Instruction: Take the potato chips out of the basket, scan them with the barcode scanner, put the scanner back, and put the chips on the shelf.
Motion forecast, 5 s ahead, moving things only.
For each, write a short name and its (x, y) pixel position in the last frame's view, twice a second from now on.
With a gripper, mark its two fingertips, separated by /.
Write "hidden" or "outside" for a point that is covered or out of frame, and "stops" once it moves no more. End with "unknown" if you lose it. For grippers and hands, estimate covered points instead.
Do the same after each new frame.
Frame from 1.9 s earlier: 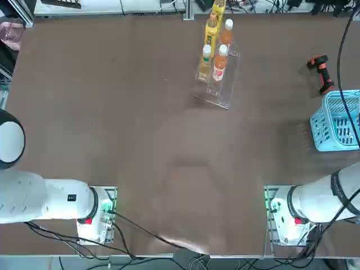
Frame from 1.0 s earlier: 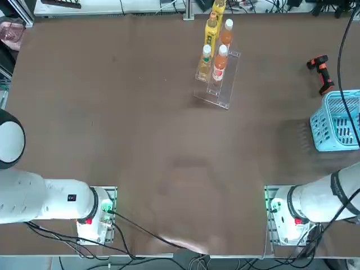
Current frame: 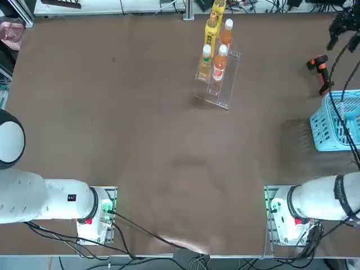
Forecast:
right gripper: (329, 49)/(351, 51) (336, 78)/(355, 80) (346, 95)/(359, 98) (342, 103)/(357, 105) (339, 111)/(355, 113) (337, 116)/(354, 118) (336, 120)/(353, 121) (335, 124)/(352, 125) (335, 125)/(351, 127) (334, 126)/(348, 129) (334, 126)/(346, 131)

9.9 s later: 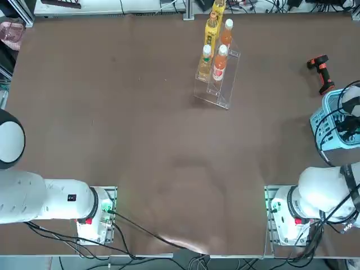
teal potato chips pack: (340, 126) (340, 126) (340, 126) (340, 126) (340, 126) (340, 126) (340, 125) (339, 124) (339, 121) (345, 116) (349, 97)
right gripper: (339, 130)/(344, 138) (339, 131)/(343, 138) (340, 132)/(343, 138) (340, 132)/(343, 138) (340, 133)/(342, 138) (339, 133)/(342, 137) (339, 131)/(341, 135) (337, 125)/(341, 130) (336, 122)/(339, 127) (340, 123)/(343, 128) (345, 107)/(348, 112)

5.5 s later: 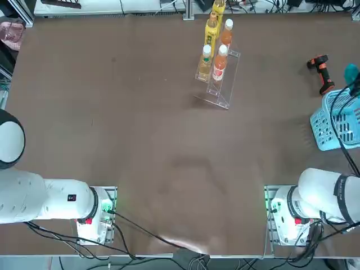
teal potato chips pack: (353, 78) (327, 71) (307, 71) (297, 79) (290, 86) (281, 91) (276, 94) stops
right gripper: (350, 92)/(353, 96) (324, 83)/(328, 87) (303, 83)/(307, 85) (293, 89)/(297, 91) (286, 95)/(290, 98) (276, 99)/(281, 101) (273, 102)/(278, 104) (272, 103)/(277, 105) (271, 103)/(280, 105) (270, 103)/(282, 105) (272, 95)/(285, 97)

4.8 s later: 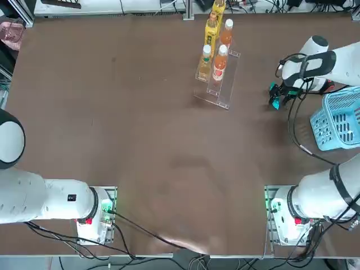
black and orange barcode scanner: (322, 74) (322, 74) (322, 74) (322, 74) (322, 74) (322, 74) (322, 74) (322, 74) (322, 74) (322, 73) (324, 66)
right gripper: (269, 103)/(283, 105) (274, 87)/(288, 89) (292, 70)/(307, 69) (313, 69)/(326, 74) (320, 73)/(329, 79) (317, 81)/(322, 92) (317, 82)/(321, 92) (315, 85)/(321, 93) (316, 86)/(321, 92) (316, 82)/(321, 86) (318, 75)/(323, 78)

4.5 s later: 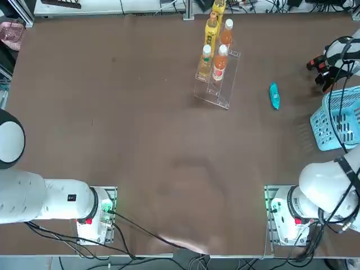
black and orange barcode scanner: (322, 73) (324, 66) (326, 58) (319, 49) (307, 51) (299, 65) (299, 70) (290, 87) (284, 93) (278, 99) (279, 100)
right gripper: (316, 82)/(321, 86) (318, 75)/(323, 78) (320, 67)/(325, 70) (313, 59)/(318, 62) (298, 58)/(303, 61) (289, 70)/(294, 74) (289, 76)/(294, 79) (280, 92)/(285, 96) (274, 98)/(279, 101) (268, 103)/(273, 107) (269, 104)/(274, 108)

